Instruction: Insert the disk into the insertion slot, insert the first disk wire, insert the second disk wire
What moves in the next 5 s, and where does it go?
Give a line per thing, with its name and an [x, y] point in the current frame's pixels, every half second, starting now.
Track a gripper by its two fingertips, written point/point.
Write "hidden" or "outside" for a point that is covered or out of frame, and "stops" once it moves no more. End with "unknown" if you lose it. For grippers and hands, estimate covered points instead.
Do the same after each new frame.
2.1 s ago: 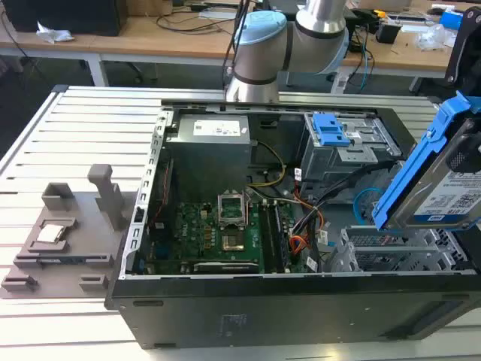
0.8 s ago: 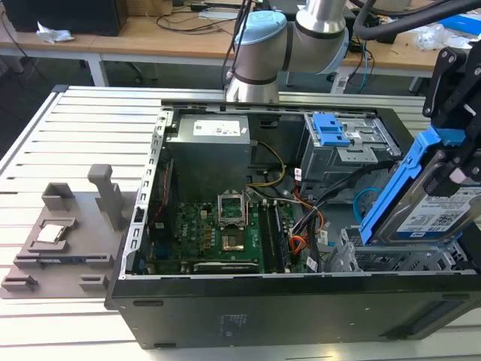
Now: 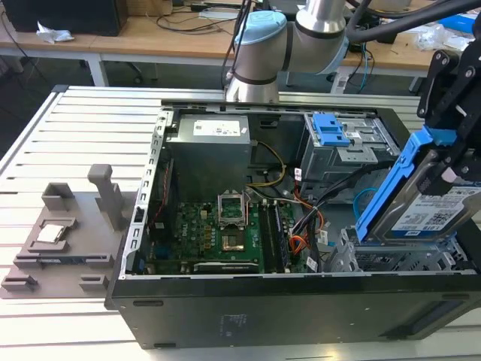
hard disk in blue caddy: [428, 191] [423, 191] [418, 193] [414, 198] [411, 202] [408, 206] [405, 211] [398, 222] [391, 233] [384, 244] [376, 255]
gripper: [417, 167]/[429, 188] [413, 167]/[425, 187] [409, 168]/[419, 188] [404, 174]/[415, 193] [400, 179]/[410, 199] [399, 182]/[409, 201] [397, 185]/[406, 204] [393, 191]/[402, 210] stops

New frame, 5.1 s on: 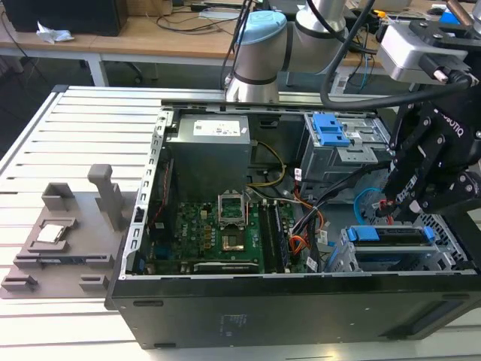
gripper: [390, 191]/[402, 215] [390, 191]/[401, 215] [393, 199]/[397, 207] [395, 203]/[395, 203] [398, 203]/[398, 203] [417, 202]/[417, 203] [412, 211]/[412, 211] [408, 216]/[409, 217] [406, 220]/[406, 220] stops

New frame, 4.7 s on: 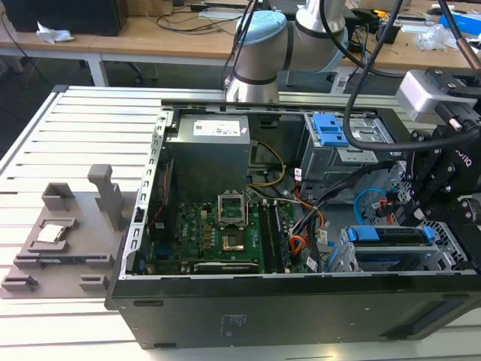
gripper: [406, 220]/[406, 220] [404, 217]/[408, 223] [403, 213]/[409, 227] [404, 211]/[411, 225] [407, 208]/[414, 222] [403, 202]/[410, 215] [400, 196]/[407, 209] [396, 188]/[402, 200] stops

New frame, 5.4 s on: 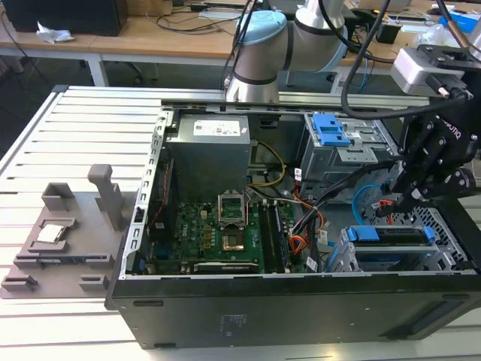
red and orange power cable with black connector: [386, 209] [386, 209] [386, 210] [386, 210] [386, 210] [386, 212] [387, 214] [389, 216] stops
gripper: [398, 190]/[405, 203] [396, 194]/[403, 206] [398, 196]/[404, 208] [399, 198]/[403, 206] [400, 200]/[402, 204] [407, 211]/[409, 215] [409, 214]/[411, 218] [409, 219]/[411, 223] [409, 221]/[411, 225] [409, 225]/[411, 229] [408, 226]/[410, 230]

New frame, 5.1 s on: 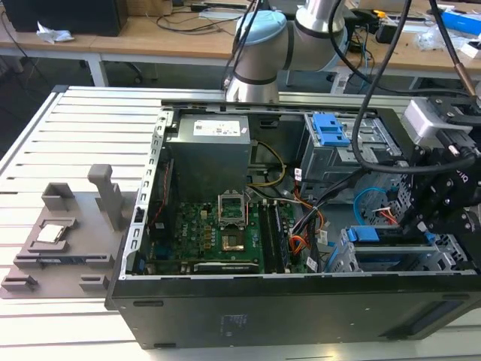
gripper: [408, 226]/[410, 230] [415, 213]/[420, 222] [427, 200]/[427, 201] [427, 200]/[427, 200] [427, 200]/[428, 200] [427, 200]/[428, 200] [425, 195]/[430, 205] [418, 190]/[426, 203] [408, 185]/[415, 197] [399, 180]/[406, 192] [393, 182]/[400, 194]

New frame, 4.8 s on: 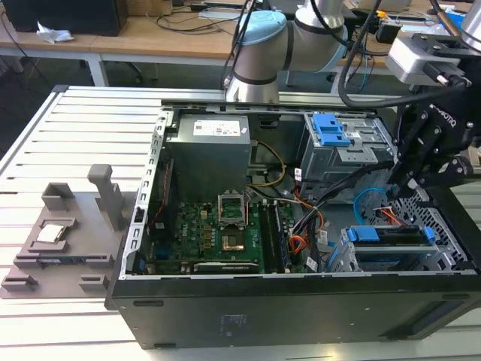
blue SATA data cable: [365, 198] [365, 198] [365, 198] [365, 198] [365, 197] [365, 196] [365, 197] [368, 203] [369, 207] stops
gripper: [395, 181]/[401, 193] [391, 183]/[399, 195] [385, 183]/[394, 195] [383, 187]/[391, 198] [385, 190]/[389, 195] [386, 191]/[388, 194] [387, 193]/[389, 196] [395, 210]/[398, 214] [393, 215]/[396, 219] [393, 219]/[396, 223] [392, 222]/[395, 226]

